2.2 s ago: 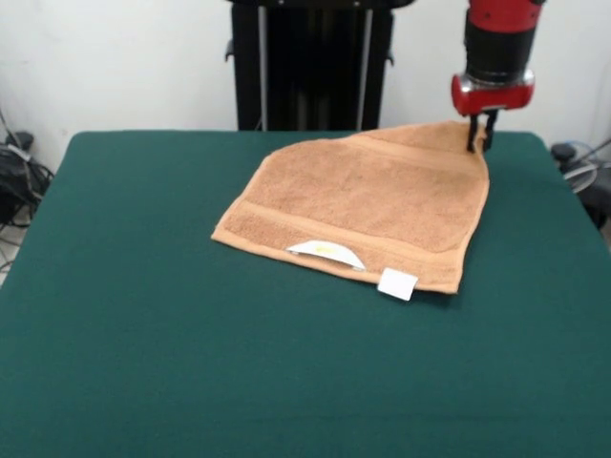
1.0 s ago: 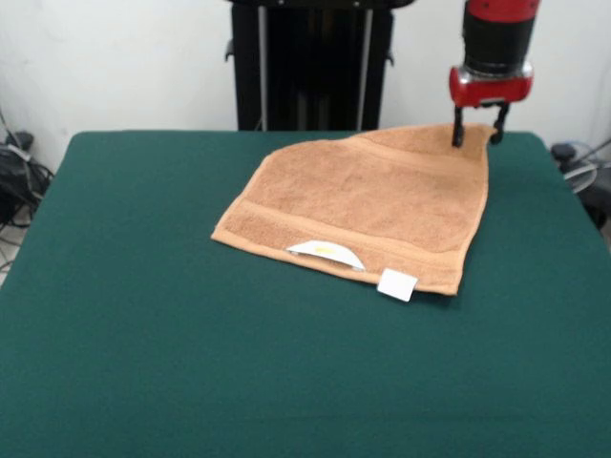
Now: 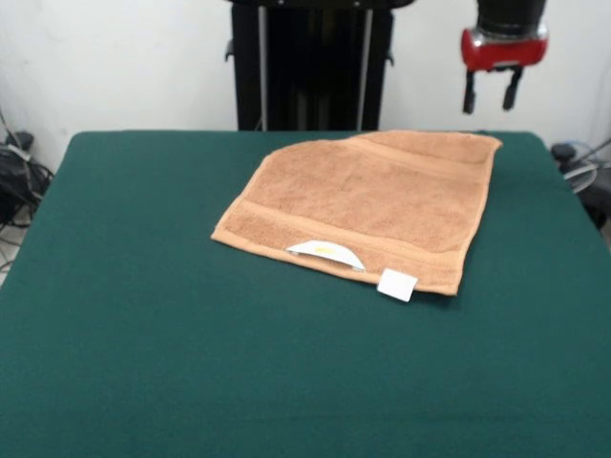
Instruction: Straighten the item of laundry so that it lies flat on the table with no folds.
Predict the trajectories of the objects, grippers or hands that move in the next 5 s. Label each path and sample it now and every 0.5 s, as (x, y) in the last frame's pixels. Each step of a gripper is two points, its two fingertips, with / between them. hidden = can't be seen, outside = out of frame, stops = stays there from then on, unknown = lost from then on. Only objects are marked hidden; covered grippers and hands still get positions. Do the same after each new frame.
gripper: (505, 108)/(476, 112) (528, 73)/(497, 78) (514, 90)/(482, 92) (499, 116)/(468, 118) (471, 127)/(469, 127) (461, 134)/(461, 134) (446, 148)/(446, 148) (433, 164)/(433, 164) (425, 190)/(425, 190) (421, 208)/(421, 208) (425, 220)/(425, 220)

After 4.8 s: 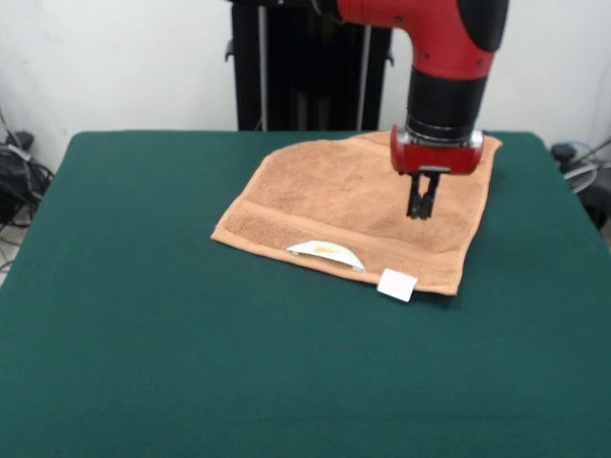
gripper: (421, 215)/(421, 215) (430, 227)/(430, 227) (429, 239)/(429, 239) (428, 241)/(428, 241) (428, 244)/(428, 244) (428, 245)/(428, 245) (428, 246)/(428, 246) stops

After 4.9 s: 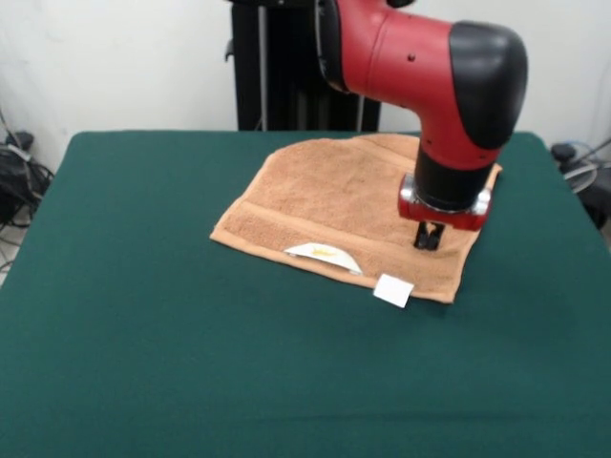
orange towel: (368, 211) (368, 212) (368, 213) (378, 234) (404, 308) (411, 326) stops
gripper: (426, 250)/(426, 250) (426, 251)/(426, 251) (426, 253)/(426, 253) (429, 280)/(429, 280) (426, 383)/(426, 383) (443, 440)/(443, 440) (491, 373)/(491, 373) (491, 317)/(491, 317) (475, 305)/(475, 305) (445, 295)/(445, 295) (448, 283)/(448, 283)

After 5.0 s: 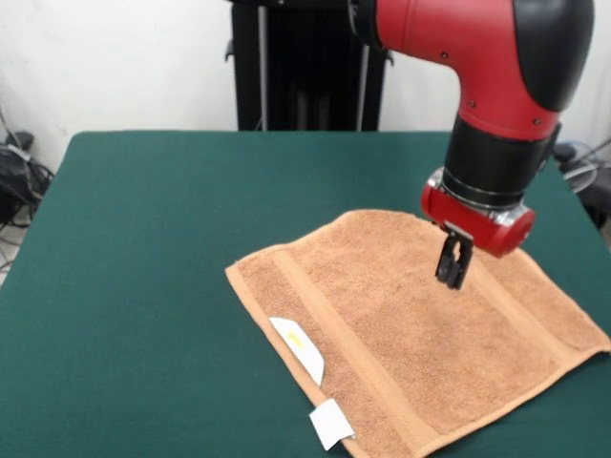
gripper: (447, 285)/(447, 285) (445, 277)/(445, 277) (427, 279)/(427, 279) (414, 291)/(414, 291) (407, 306)/(407, 306) (381, 304)/(381, 304) (352, 286)/(352, 286) (345, 278)/(345, 278) (338, 275)/(338, 275) (330, 276)/(330, 276) (330, 276)/(330, 276)

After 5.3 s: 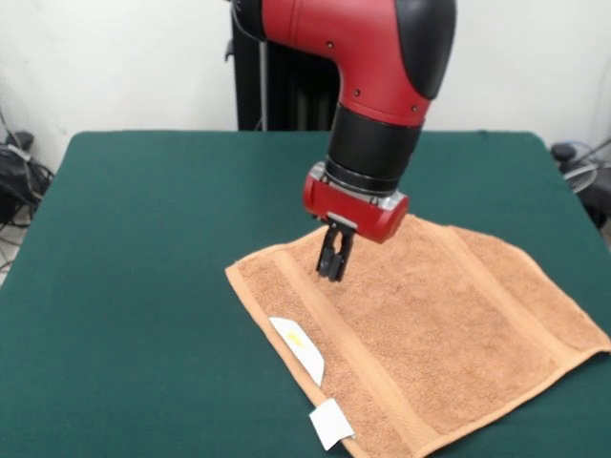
orange towel: (411, 326) (411, 326) (411, 326) (411, 328) (412, 332) (414, 339) (420, 339) (423, 337) (421, 332) (423, 317) (421, 311)
gripper: (329, 277)/(329, 277) (327, 297)/(327, 297) (340, 327)/(305, 312) (333, 363)/(298, 348) (330, 394)/(294, 378) (337, 417)/(299, 401) (340, 425)/(340, 425) (348, 424)/(348, 424) (349, 382)/(349, 382) (349, 337)/(349, 337) (343, 316)/(343, 316)

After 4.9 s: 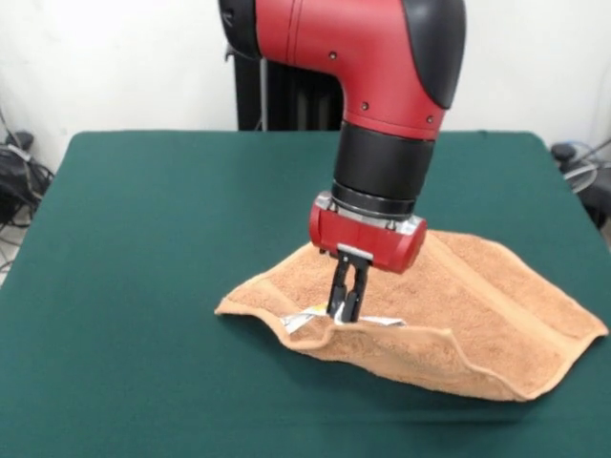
orange towel: (422, 313) (418, 307) (420, 297) (422, 289) (422, 279) (414, 261) (388, 247) (352, 224) (336, 203) (310, 178) (291, 162)
gripper: (343, 318)/(343, 318) (331, 285)/(331, 285) (314, 243)/(314, 243) (327, 213)/(327, 213) (337, 188)/(337, 188) (332, 141)/(332, 141) (314, 96)/(314, 96) (302, 58)/(302, 58) (301, 29)/(301, 29) (288, 10)/(288, 10) outside

